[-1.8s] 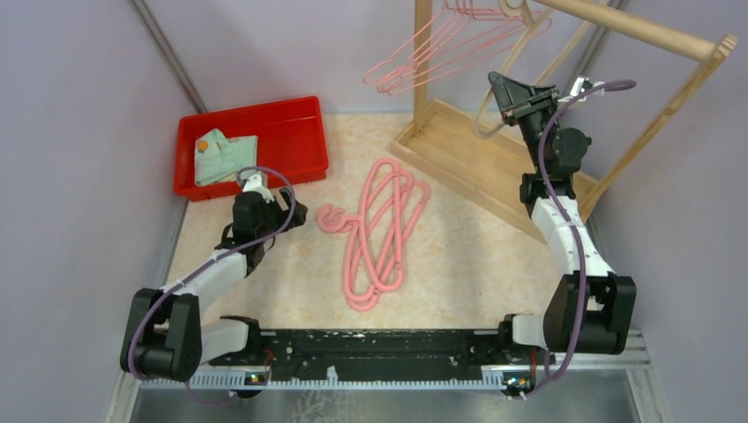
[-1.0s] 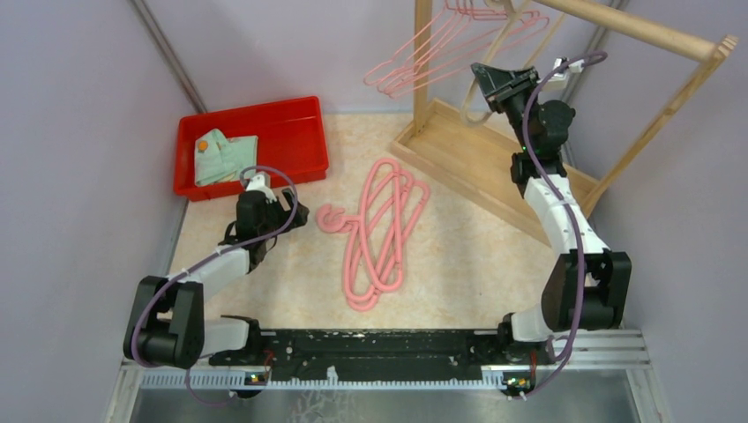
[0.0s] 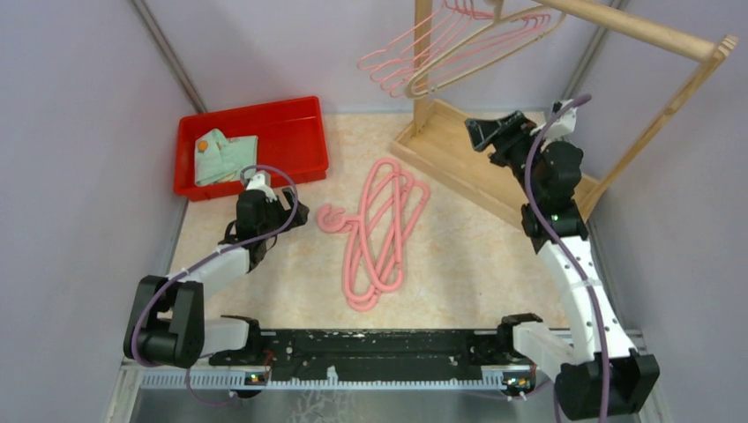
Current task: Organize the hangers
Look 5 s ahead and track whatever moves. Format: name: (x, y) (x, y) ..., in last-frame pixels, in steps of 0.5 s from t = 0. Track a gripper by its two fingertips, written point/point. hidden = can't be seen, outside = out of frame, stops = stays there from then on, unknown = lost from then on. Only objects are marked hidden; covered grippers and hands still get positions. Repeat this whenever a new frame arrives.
thick pink hanger: (376, 224) (376, 224) (376, 224) (376, 224) (376, 224) (377, 217) (402, 204) (475, 180) (498, 159) (516, 138) (526, 104)
robot's right gripper: (468, 120)/(488, 130) (383, 219)/(404, 215) (357, 249)/(377, 241) (355, 257)/(372, 248) (361, 259)/(373, 252) (372, 256)/(376, 254) (398, 235)/(402, 233) (457, 216)/(461, 217) (473, 195)/(478, 196) (489, 177)/(493, 179) (482, 136)/(486, 138)

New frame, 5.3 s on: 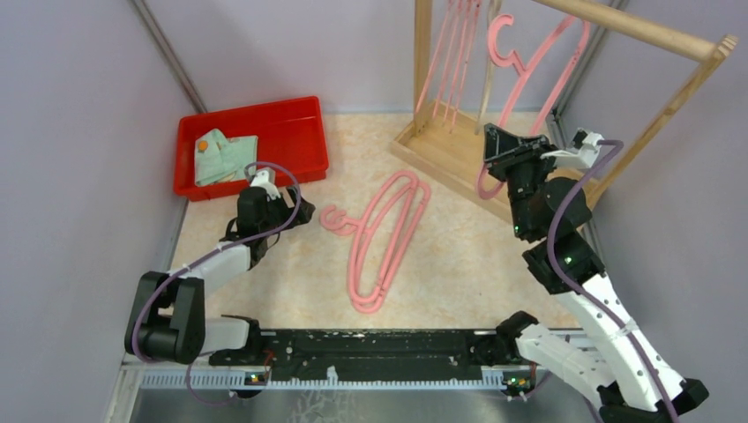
beige hanger: (487, 62) (484, 62) (486, 62) (479, 59) (473, 58) (456, 54) (449, 51) (451, 53) (462, 55) stops
thick pink hanger: (533, 96) (519, 82) (532, 69) (521, 62) (501, 54) (483, 46) (485, 48) (477, 51) (478, 55) (476, 57) (470, 57)
thin pink wire hangers: (455, 61) (456, 61) (457, 61) (453, 59) (451, 58) (444, 55) (436, 49) (440, 52) (447, 55) stops
robot's right gripper: (491, 124)/(495, 127) (490, 109)/(492, 111) (510, 93)/(511, 95) (503, 82)/(504, 85) (497, 67)/(497, 69) (458, 55)/(459, 57) (456, 57)/(458, 60) (454, 83)/(465, 100) (469, 116)/(488, 129) (448, 195)/(470, 200) (380, 254)/(402, 248)

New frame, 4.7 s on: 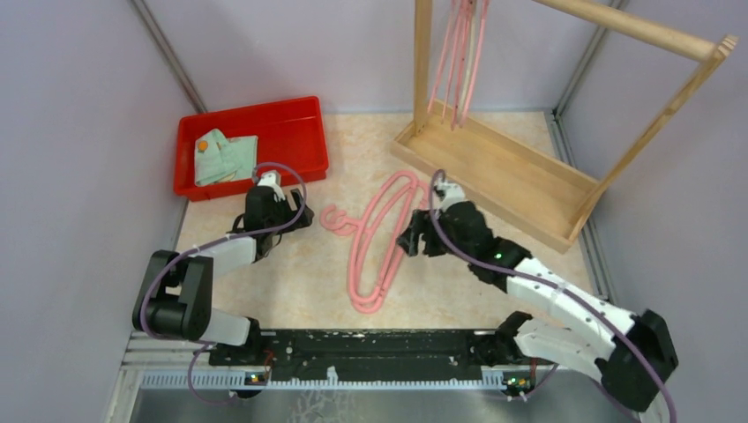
thick pink hanger: (379, 235) (379, 235) (374, 232) (356, 222) (371, 232) (372, 236) (372, 236) (372, 236) (377, 235) (397, 227) (441, 193)
robot's right gripper: (399, 238)/(422, 235) (354, 250)/(376, 243) (346, 254)/(362, 249) (351, 251)/(352, 250) (369, 256)/(372, 255) (368, 263)/(384, 253) (356, 268)/(372, 256) (358, 273)/(373, 263) (369, 264)/(370, 264) (384, 253)/(386, 252) (427, 230)/(429, 230)

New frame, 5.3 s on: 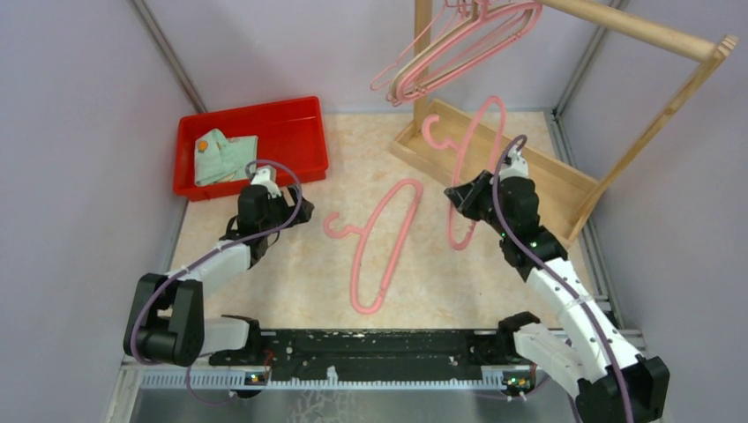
thick pink hanger: (471, 167) (496, 108) (511, 75) (516, 59) (515, 55) (513, 53) (506, 53) (498, 56) stops
robot's right gripper: (450, 190)/(452, 191) (473, 129)/(474, 129) (488, 100)/(489, 101) (498, 79)/(498, 80) (498, 66)/(498, 67) (483, 63)/(484, 64) (478, 76)/(495, 93) (485, 92)/(507, 102) (451, 169)/(477, 169) (375, 257)/(402, 246) (355, 260)/(383, 249)

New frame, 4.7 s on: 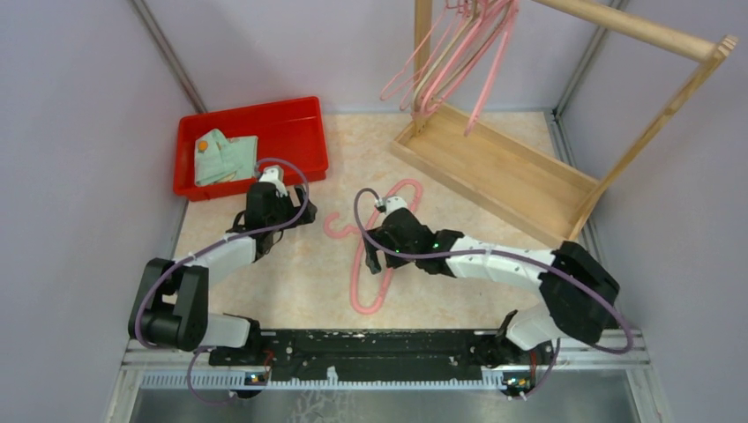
thick pink hanger: (380, 244) (380, 244) (378, 244) (377, 239) (386, 243) (396, 244) (411, 244) (426, 244) (475, 207) (503, 151) (520, 110)
robot's right gripper: (367, 261)/(395, 250) (351, 259)/(378, 250) (349, 249)/(364, 246) (363, 249)/(364, 249) (371, 254)/(378, 253) (379, 259)/(380, 259) (397, 271)/(398, 270) (414, 254)/(415, 254) (459, 216)/(460, 216) (478, 171)/(479, 171) (489, 127)/(490, 128)

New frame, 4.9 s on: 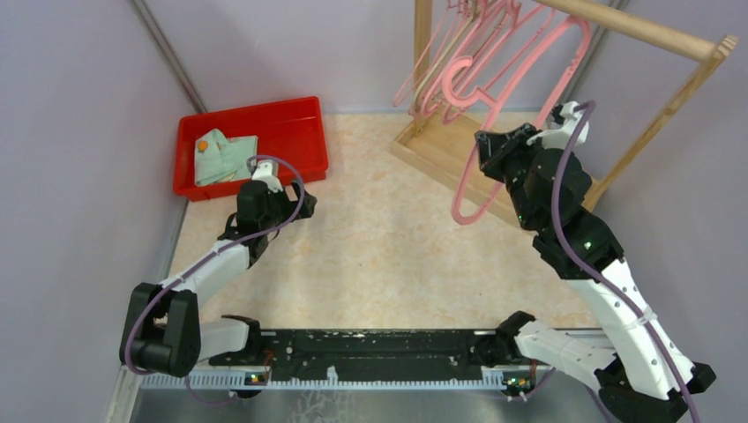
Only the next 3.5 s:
thick pink hanger: (517, 112) (544, 91) (560, 72) (576, 62) (561, 64) (545, 67) (532, 70) (534, 80)
robot's left gripper: (287, 203)/(315, 199) (287, 204)/(315, 200) (287, 205)/(315, 201) (286, 205)/(314, 201) (286, 205)/(314, 201) (285, 205)/(313, 201) (289, 209)/(318, 206) (296, 212)/(324, 211)
robot's right gripper: (485, 133)/(485, 134) (514, 106)/(514, 106) (532, 79)/(532, 80) (554, 66)/(554, 67) (552, 64)/(552, 67) (539, 98)/(545, 111) (467, 175)/(494, 183) (430, 210)/(461, 206)

